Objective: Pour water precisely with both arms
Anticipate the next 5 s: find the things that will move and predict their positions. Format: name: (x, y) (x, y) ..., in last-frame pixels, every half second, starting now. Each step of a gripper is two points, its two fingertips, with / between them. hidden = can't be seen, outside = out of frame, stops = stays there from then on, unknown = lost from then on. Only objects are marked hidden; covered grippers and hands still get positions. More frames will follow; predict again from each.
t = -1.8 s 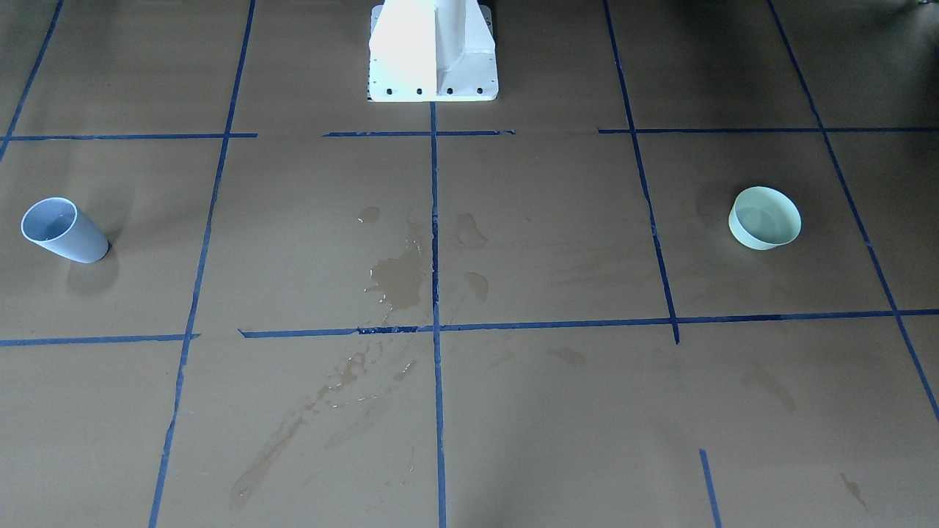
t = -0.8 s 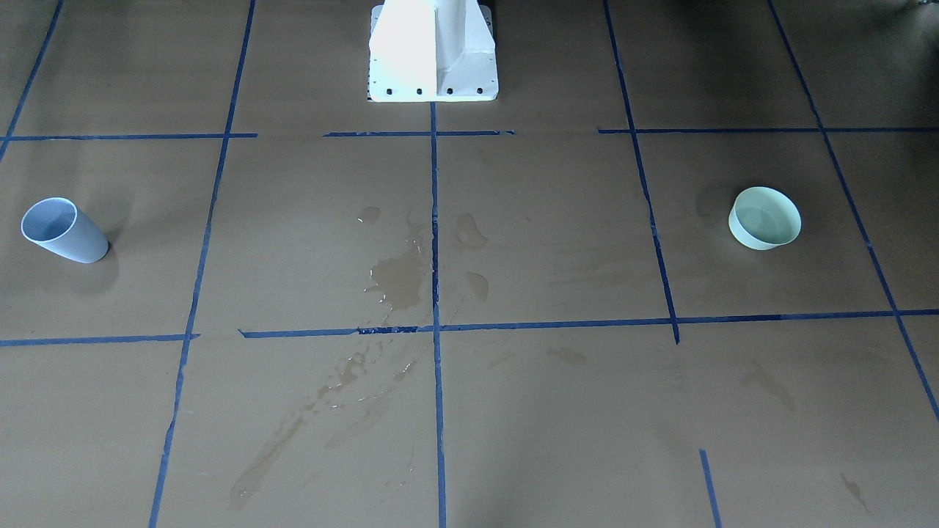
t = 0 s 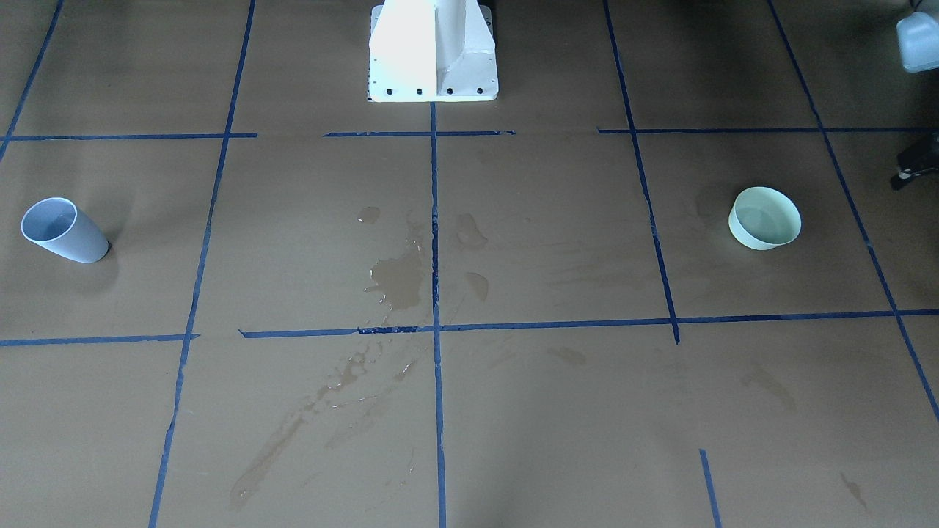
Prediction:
pale green bowl: (764, 219) (764, 219) (764, 219) (758, 219) (751, 219) (650, 225) (549, 231) (448, 238) (444, 241) (440, 245) (437, 248)
robot's left gripper: outside/(893, 188) (856, 210)/(809, 209) (811, 218)/(770, 220) (792, 222)/(775, 223) (772, 221)/(771, 221) (714, 226)/(712, 226) (592, 239)/(591, 239) (479, 242)/(477, 242) (457, 250)/(455, 250) (468, 251)/(464, 251) (489, 252)/(465, 250)

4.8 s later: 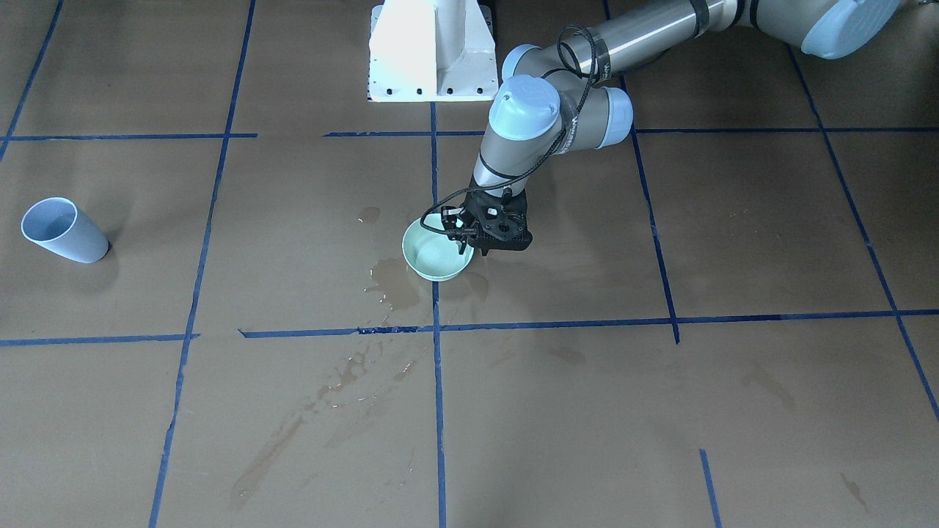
robot's left gripper: (475, 252)/(464, 252) (547, 236)/(494, 231) (655, 208)/(599, 201) (665, 196)/(609, 192) (645, 190)/(591, 187) (629, 189)/(576, 185) stops
robot's right gripper: outside outside outside outside (14, 163)/outside (58, 168)/outside (88, 181)/(32, 188) (102, 196)/(46, 201) (95, 211)/(40, 214) (96, 223)/(40, 226) (104, 228)/(49, 231)

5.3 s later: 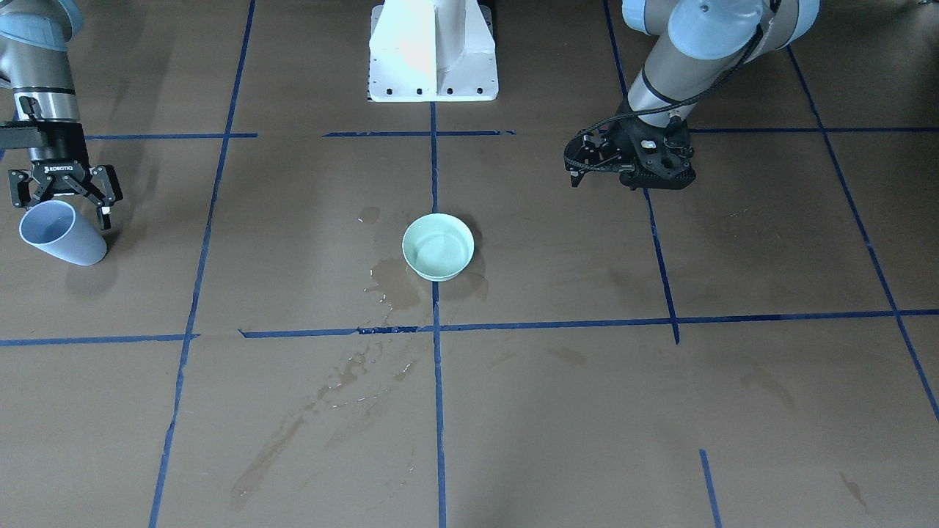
light blue cup: (63, 233) (63, 233) (63, 233) (63, 234) (62, 234) (64, 234) (68, 232) (113, 236) (180, 242) (244, 240) (307, 235)
robot's right gripper: (105, 229)/(50, 232) (110, 233)/(55, 236) (106, 236)/(50, 238) (105, 242)/(50, 244) (106, 245)/(50, 247) (100, 251)/(53, 252) (102, 249)/(53, 252) (139, 246)/(85, 253) (199, 254)/(146, 262) (281, 272)/(229, 279) (351, 264)/(305, 266)

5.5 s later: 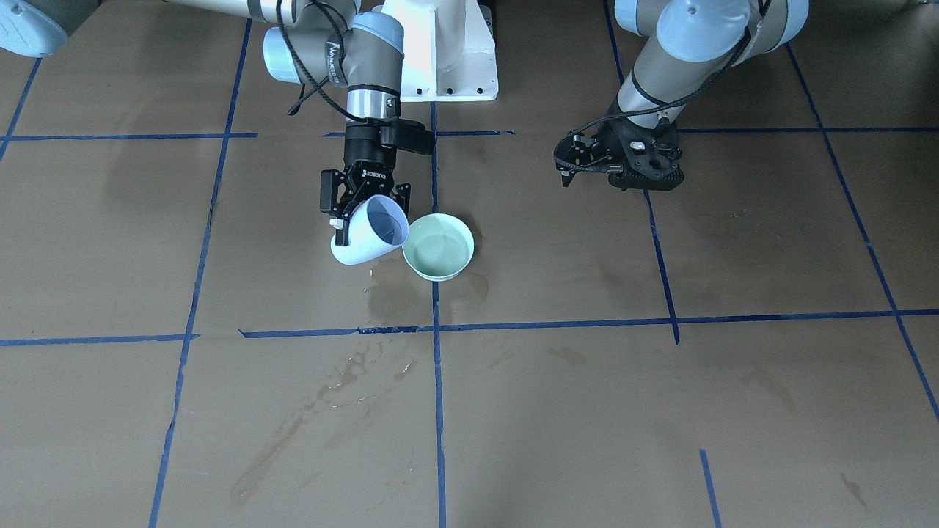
light blue cup: (370, 230) (371, 230) (372, 229) (373, 229) (373, 229) (378, 225) (384, 221) (388, 219) (372, 219) (323, 217) (216, 226)
robot's right gripper: (381, 252)/(342, 250) (379, 250)/(350, 246) (377, 250)/(353, 245) (377, 250)/(353, 245) (378, 250)/(353, 244) (379, 249)/(354, 244) (386, 246)/(355, 241) (403, 243)/(360, 242) (403, 241)/(355, 246) (355, 238)/(305, 243) (236, 247)/(184, 250)

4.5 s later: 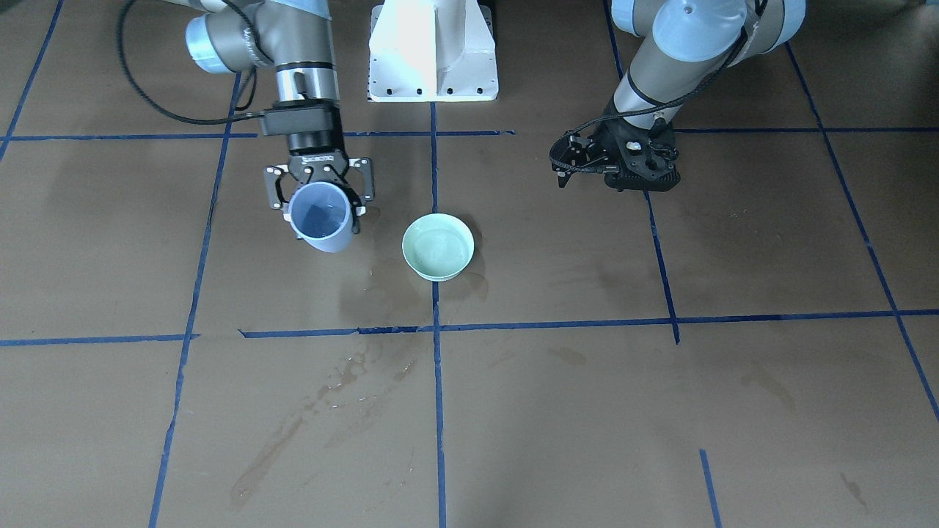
light blue cup: (323, 217) (216, 226) (109, 235) (69, 251) (55, 253) (46, 254) (49, 253) stops
robot's right gripper: (355, 238)/(305, 243) (236, 247)/(184, 250) (149, 253)/(97, 256) (108, 268)/(60, 270) (81, 271)/(33, 270) (86, 269)/(41, 269) (90, 268)/(45, 268) (90, 268)/(44, 267) (94, 264)/(39, 264) (97, 247)/(43, 250) (87, 223)/(34, 229)

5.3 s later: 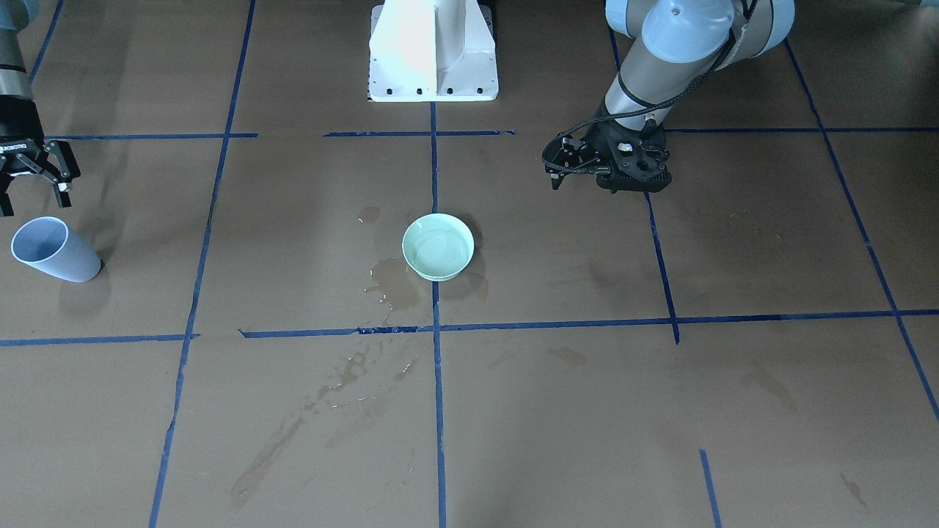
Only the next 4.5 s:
robot's left gripper: (606, 191)/(553, 187) (604, 191)/(552, 187) (604, 191)/(551, 187) (603, 190)/(550, 186) (603, 191)/(550, 187) (600, 193)/(548, 189) (574, 203)/(523, 202) (521, 226)/(472, 230) (491, 231)/(448, 239) (477, 235)/(451, 240)
robot's right gripper: (65, 207)/(12, 215) (24, 185)/outside outside outside outside outside outside outside stops

